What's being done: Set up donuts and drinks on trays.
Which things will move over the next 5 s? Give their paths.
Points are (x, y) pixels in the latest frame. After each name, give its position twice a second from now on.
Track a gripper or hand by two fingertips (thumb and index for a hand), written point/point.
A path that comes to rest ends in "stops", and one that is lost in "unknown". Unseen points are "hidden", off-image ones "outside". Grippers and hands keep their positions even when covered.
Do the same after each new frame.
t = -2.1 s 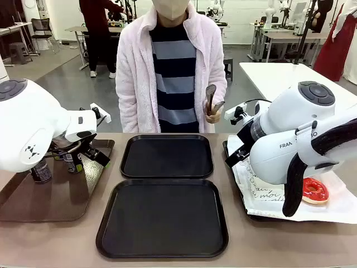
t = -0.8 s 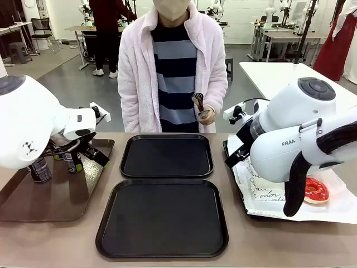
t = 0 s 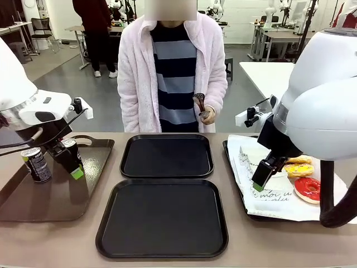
purple-glazed donut: hidden (289, 151) (289, 151) (289, 151) (289, 151) (289, 151) (284, 140) (277, 126) (271, 112) (231, 114) (183, 121)
printed paper donut holder: (257, 156) (257, 156) (257, 156) (257, 156) (257, 156) (257, 156) (257, 156) (257, 156) (257, 156) (222, 148) (178, 139)
metal tongs: (201, 107) (201, 110) (202, 114) (223, 117) (257, 117) (291, 118) (288, 118) (276, 117) (265, 116) (237, 116) (206, 116)
hand on the left: outside outside outside outside outside outside outside outside (244, 146)/(245, 156) (210, 136)/(211, 146) (168, 124)/(168, 133)
hand on the right: (201, 111)/(204, 119) (202, 112)/(203, 121) (205, 114)/(208, 123) (226, 113)/(232, 123) (259, 111)/(269, 119) (292, 109)/(305, 116) (288, 111)/(299, 117) (274, 113)/(282, 119) (259, 116)/(265, 120) (237, 115)/(242, 120) (212, 114)/(216, 119)
robot's left gripper: (77, 176)/(64, 160) (70, 151)/(65, 147) (2, 106)/(26, 126) outside outside outside outside outside outside (28, 141)/outside (41, 150)/(14, 149)
robot's right gripper: (277, 171)/(258, 189) (276, 156)/(262, 162) (346, 155)/(349, 134) outside outside outside stops

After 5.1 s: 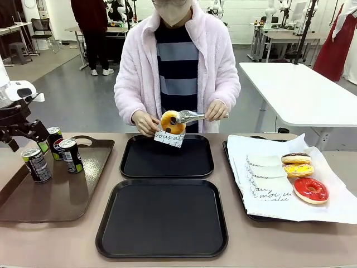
black Pepsi can: (36, 165) (36, 165) (36, 165) (36, 165) (34, 166) (24, 169) (8, 174) (43, 179) (77, 185) (112, 191) (123, 198)
purple-glazed donut: (173, 123) (176, 146) (189, 197) (196, 221) stops
chocolate-glazed donut: (296, 160) (296, 160) (296, 160) (296, 160) (296, 160) (296, 160) (296, 160) (295, 154) (294, 148) (293, 142) (274, 117)
printed paper donut holder: (170, 137) (174, 157) (188, 204) (196, 226) stops
printed paper donut holder: (264, 166) (264, 166) (264, 166) (264, 166) (264, 166) (264, 166) (264, 166) (264, 166) (264, 166) (264, 166) (256, 162)
metal tongs: (200, 116) (210, 114) (223, 113) (223, 116) (210, 116) (211, 114) (222, 113) (250, 117) (277, 121) (305, 125) (272, 116)
hand on the left: (160, 122)/(159, 130) (162, 141)/(161, 151) (174, 189)/(172, 203) (164, 168)/(162, 177) (142, 126)/(141, 130) (137, 120)/(135, 124) (138, 123)/(138, 127) (160, 128)/(158, 133) (181, 133)/(179, 138) (203, 138)/(200, 143) (239, 148)/(244, 154)
hand on the right: (208, 113)/(211, 119) (212, 114)/(214, 122) (218, 114)/(222, 121) (217, 115)/(222, 123) (206, 115)/(209, 124) (209, 113)/(213, 123) (224, 111)/(230, 121) (250, 113)/(258, 121) (276, 116)/(285, 122) (302, 118)/(312, 122) (267, 114)/(274, 120)
robot's left gripper: (44, 150)/(17, 150) (45, 158)/(20, 159) (48, 160)/(23, 161) (44, 163)/(30, 163) (36, 165)/(36, 165) (28, 170)/(12, 169) (12, 168)/outside (14, 175)/outside (65, 182)/(47, 177) (118, 191)/(102, 184) (134, 199)/(114, 191)

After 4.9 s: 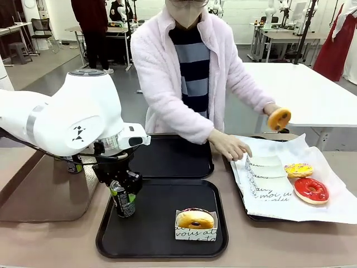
chocolate-glazed donut: (279, 119) (254, 108) (192, 109) (170, 122) (170, 139) (181, 163) (192, 187) (194, 192) stops
printed paper donut holder: (264, 166) (225, 148) (169, 135) (169, 134) (173, 147) (183, 169) (194, 192) (196, 197) stops
metal tongs: (275, 117) (258, 113) (212, 112) (197, 118) (204, 110) (205, 112) (206, 114) (195, 117) (194, 116) (234, 118) (295, 141)
hand on the left: (245, 151)/(251, 156) (215, 136)/(216, 146) (158, 124)/(160, 134) (157, 121)/(159, 131) (158, 135)/(162, 146) (153, 132)/(155, 140) (147, 129)/(148, 134) (138, 118)/(139, 122) (136, 118)/(137, 123) (142, 119)/(144, 124) (149, 118)/(150, 123)
hand on the right: (269, 114)/(278, 120) (257, 114)/(261, 120) (219, 109)/(222, 117) (203, 115)/(206, 120) (207, 112)/(210, 123) (206, 114)/(210, 124) (206, 115)/(209, 124) (195, 117)/(198, 126) (196, 115)/(200, 126) (235, 114)/(244, 123) (290, 131)/(305, 137)
robot's left gripper: (132, 200)/(115, 193) (137, 200)/(114, 191) (135, 200)/(111, 189) (101, 182)/(72, 170) (34, 162)/(4, 158) (28, 162)/outside (29, 162)/outside (29, 162)/outside (46, 139)/(17, 139) (72, 133)/(44, 135) (73, 131)/(45, 133)

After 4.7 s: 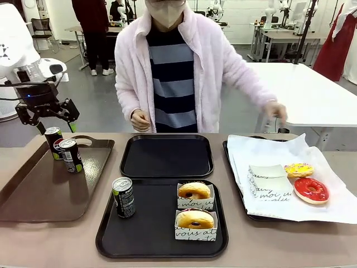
black Pepsi can: (71, 156) (71, 156) (71, 156) (71, 156) (72, 156) (72, 155) (79, 152) (83, 150) (102, 146) (79, 148) (43, 152)
yellow sprinkled donut: (298, 170) (298, 170) (297, 167) (274, 129) (259, 112) (231, 107) (184, 106) (160, 115) (175, 137) (187, 153) (190, 158)
printed paper donut holder: (267, 176) (267, 176) (267, 176) (267, 176) (252, 163) (193, 141) (160, 128) (161, 126) (177, 143) (189, 158) (191, 161)
metal tongs: (274, 123) (310, 152) (307, 148) (274, 122) (255, 111) (236, 110) (203, 109) (186, 106) (206, 108) (218, 111) (211, 111)
hand on the left: (148, 119)/(150, 124) (150, 118)/(151, 123) (156, 118)/(156, 123) (222, 148)/(226, 153) (238, 151)/(241, 160) (182, 130)/(184, 139) (148, 117)/(150, 126) (148, 116)/(151, 124) (163, 134)/(167, 142) (167, 139)/(168, 146) (152, 126)/(152, 132)
hand on the right: (270, 117)/(283, 122) (304, 140)/(320, 147) (303, 140)/(315, 146) (267, 119)/(276, 125) (249, 108)/(255, 115) (236, 107)/(240, 116) (208, 107)/(209, 115) (194, 106)/(195, 114) (207, 107)/(210, 115) (214, 108)/(218, 116) (208, 109)/(212, 117)
robot's left gripper: (73, 131)/(45, 134) (73, 131)/(45, 133) (78, 142)/(52, 144) (82, 149)/(56, 150) (75, 155)/(67, 155) (75, 155)/(69, 155) (88, 151)/(71, 150) (92, 148)/(75, 146) (112, 143)/(96, 141) (97, 145)/(82, 143) (52, 150)/(36, 147)

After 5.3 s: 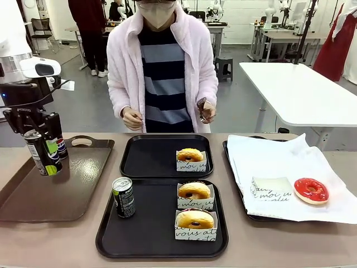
black Pepsi can: (43, 152) (43, 152) (48, 150) (72, 137) (87, 133) (65, 148) (42, 164) (56, 150) (77, 136) (92, 130) (100, 131)
red-glazed donut: (311, 190) (311, 190) (311, 190) (311, 190) (311, 190) (311, 190) (311, 190) (297, 178) (214, 127) (169, 108) (168, 119)
printed paper donut holder: (272, 189) (272, 189) (272, 189) (272, 189) (262, 180) (209, 151) (157, 123) (158, 123) (165, 122) (167, 121) (170, 125)
metal tongs: (203, 111) (205, 109) (216, 109) (227, 111) (241, 113) (270, 135) (298, 157) (291, 155) (230, 120) (203, 100) (210, 98)
hand on the left: (141, 117)/(141, 122) (144, 118)/(145, 122) (184, 129)/(184, 135) (248, 167)/(252, 173) (252, 174)/(252, 184) (198, 143)/(199, 153) (144, 113)/(147, 122) (145, 113)/(149, 123) (152, 113)/(156, 122) (154, 112)/(159, 121) (157, 116)/(162, 125)
hand on the right: (202, 110)/(206, 118) (202, 109)/(207, 117) (212, 109)/(217, 116) (221, 108)/(226, 114) (231, 111)/(240, 116) (258, 129)/(268, 133) (284, 147)/(296, 150) (279, 146)/(288, 151) (234, 117)/(239, 123) (210, 104)/(213, 111) (210, 105)/(212, 113)
robot's left gripper: (52, 151)/(36, 148) (52, 152)/(36, 148) (55, 151)/(39, 148) (79, 134)/(66, 129) (106, 129)/(94, 125) (81, 143)/(73, 139) (44, 164)/(39, 159) (59, 150)/(51, 146) (87, 134)/(76, 129) (92, 133)/(80, 128) (114, 130)/(103, 125)

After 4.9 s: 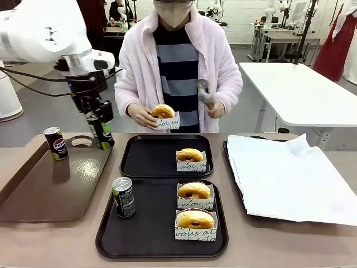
black Pepsi can: (100, 131) (102, 135) (50, 147) (86, 144) (121, 142) (138, 147) (139, 152) stops
red-glazed donut: (163, 114) (187, 138) (190, 142) stops
printed paper donut holder: (166, 121) (189, 143) stops
metal tongs: (206, 96) (223, 106) (216, 104) (211, 103) (206, 102) (207, 101) (212, 101) (213, 102) (214, 102) stops
hand on the left: (152, 112)/(157, 120) (175, 135)/(181, 145) (151, 122)/(150, 127) outside outside outside outside outside outside outside outside
hand on the right: (209, 105)/(210, 113) (212, 106)/(216, 112) (206, 106)/(210, 112) (202, 106)/(206, 113) (198, 107)/(202, 113) (200, 107)/(204, 114) (205, 107)/(209, 115) (207, 107)/(210, 115) stops
robot's left gripper: (108, 131)/(97, 126) (102, 136)/(92, 130) (54, 149)/(48, 140) (108, 134)/(99, 128) (135, 134)/(125, 130) (146, 148)/(135, 142) (148, 150)/(133, 141) (148, 150)/(132, 140) (130, 124)/(111, 118) (107, 133)/(88, 128) (103, 134)/(83, 128)

